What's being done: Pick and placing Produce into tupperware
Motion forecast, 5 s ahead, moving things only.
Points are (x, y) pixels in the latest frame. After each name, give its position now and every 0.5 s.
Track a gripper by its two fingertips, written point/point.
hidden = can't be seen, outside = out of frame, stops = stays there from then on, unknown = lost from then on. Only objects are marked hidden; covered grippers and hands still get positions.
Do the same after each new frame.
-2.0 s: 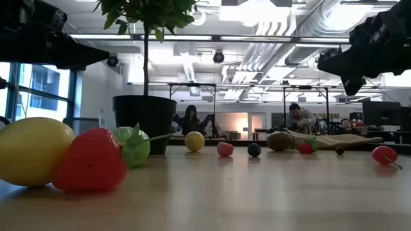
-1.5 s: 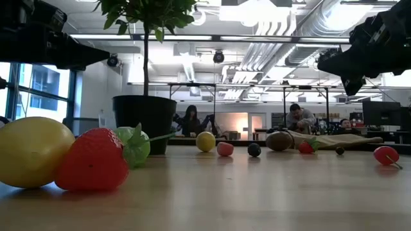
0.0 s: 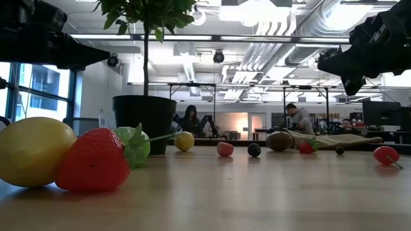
small yellow lemon: (184, 141) (179, 141) (184, 141) (191, 141) (198, 142) (200, 142) (190, 141) (180, 141) (183, 141) (194, 141) (200, 142)
robot's left gripper: (109, 51)/(109, 51) (109, 33)/(109, 32) outside outside outside outside outside (117, 54)/(117, 54) (178, 99)/(178, 99) (186, 108)/(186, 108) (170, 121)/(170, 121)

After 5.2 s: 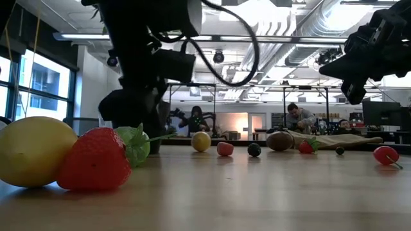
potted plant: (139, 76) (137, 76) (136, 76) (136, 76) (135, 76) (128, 75) (120, 74) stops
small yellow lemon: (201, 142) (193, 141) (185, 141) (182, 141) (191, 141) (198, 141) (199, 141) (193, 141) (184, 141) (182, 141) (188, 141)
robot's left gripper: (159, 121)/(159, 121) (136, 118)/(136, 118) (113, 110)/(113, 110) (172, 114)/(172, 114) (175, 118)/(175, 118) (148, 117)/(148, 117) (126, 113)/(126, 113) (110, 103)/(110, 103) (119, 27)/(119, 27) outside outside

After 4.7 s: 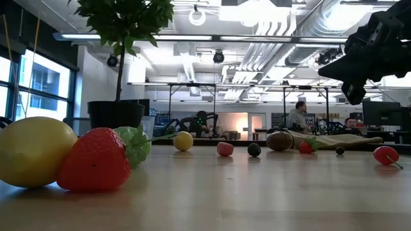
small yellow lemon: (183, 141) (191, 141) (196, 141) (196, 141) (190, 141) (190, 141) (192, 141) (194, 141) (194, 141) (192, 141) (187, 141)
robot's left gripper: outside outside outside outside outside outside outside (118, 31)/(118, 32) (115, 36)/(115, 36) (120, 26)/(120, 26) (128, 15)/(128, 15)

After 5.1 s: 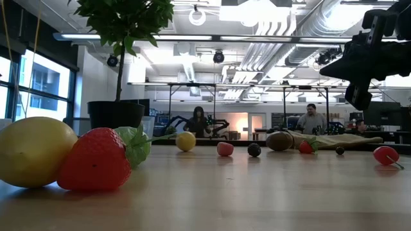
clear plastic container: (127, 130) (127, 130) (127, 130) (127, 130) (127, 130) (127, 130) (127, 130) (127, 130) (127, 130) (130, 130) (138, 131)
robot's left gripper: (130, 14)/(130, 14) outside (71, 8)/(71, 8) (51, 31)/(51, 31) (70, 46)/(70, 46) (64, 57)/(64, 57) (70, 80)/(70, 80) (67, 105)/(67, 105) (78, 120)/(78, 120) (80, 126)/(80, 126) (100, 125)/(100, 125)
robot's right gripper: (321, 75)/(321, 75) (324, 71)/(324, 71) (327, 68)/(327, 68) (329, 67)/(329, 67) (330, 66)/(330, 66) stops

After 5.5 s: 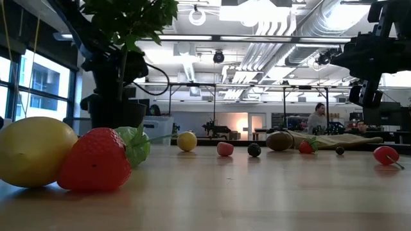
clear plastic container: (146, 131) (151, 131) (157, 131) (162, 131) stops
robot's left gripper: (120, 128)/(120, 128) (141, 124)/(141, 124) (138, 124)/(138, 124) (122, 127)/(122, 127) (114, 114)/(114, 114) (117, 102)/(117, 102) (124, 94)/(124, 94) (152, 71)/(152, 71) (151, 47)/(151, 47) (141, 30)/(141, 30) outside

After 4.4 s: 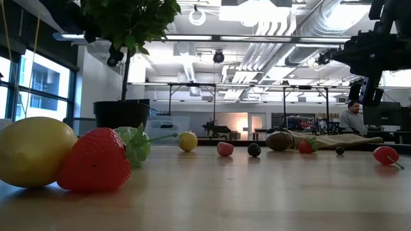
clear plastic container: (162, 131) (162, 131) (162, 131) (162, 131) (162, 131) (162, 131) (162, 131) (162, 131) (175, 128) (191, 130) (199, 133)
small yellow lemon: (187, 141) (187, 141) (187, 141) (187, 141) (187, 141) (187, 141) (187, 141) (187, 141) (187, 141) (187, 141) (200, 142)
robot's left gripper: (142, 35)/(142, 35) outside outside outside outside outside outside outside stops
robot's right gripper: (333, 60)/(333, 60) (333, 60)/(333, 60) (331, 60)/(331, 60) (307, 60)/(307, 60) (254, 58)/(254, 58) (199, 79)/(199, 79) (184, 106)/(184, 106) (183, 115)/(183, 115) (193, 124)/(193, 124) (212, 130)/(212, 130) (227, 129)/(227, 129)

